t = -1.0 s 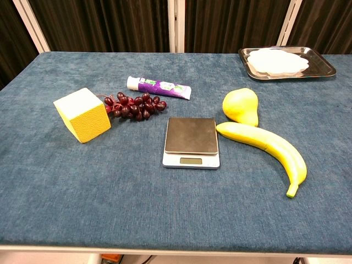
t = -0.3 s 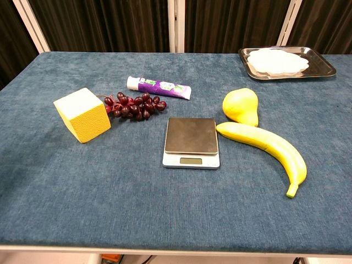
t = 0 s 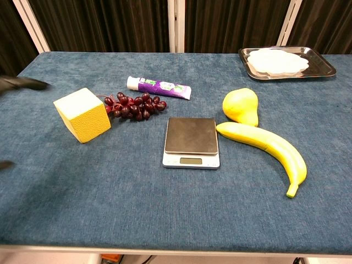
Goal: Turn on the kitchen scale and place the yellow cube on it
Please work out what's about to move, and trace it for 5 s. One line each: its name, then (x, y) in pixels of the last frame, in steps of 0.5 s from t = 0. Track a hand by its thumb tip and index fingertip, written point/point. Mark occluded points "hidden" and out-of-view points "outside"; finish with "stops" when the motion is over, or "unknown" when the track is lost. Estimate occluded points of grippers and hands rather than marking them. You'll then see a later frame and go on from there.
left five-fingered robot hand: (13, 164)/(50, 86) (101, 201)/(148, 136) (129, 190)/(168, 135) (142, 190)/(180, 139) (145, 190)/(181, 141) (145, 191)/(180, 143) (146, 194)/(179, 144) (147, 193)/(181, 144) (137, 164)/(172, 105) (89, 116)/(104, 57) (85, 133)/(95, 77)

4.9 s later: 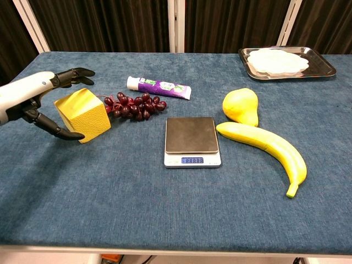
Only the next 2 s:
yellow cube: (83, 115) (82, 114) (141, 104) (183, 111) (192, 119)
left five-fingered robot hand: (84, 136)/(95, 74) (90, 121)/(96, 91) (148, 112)/(156, 79) (192, 120)/(200, 86) (200, 129)/(211, 87)

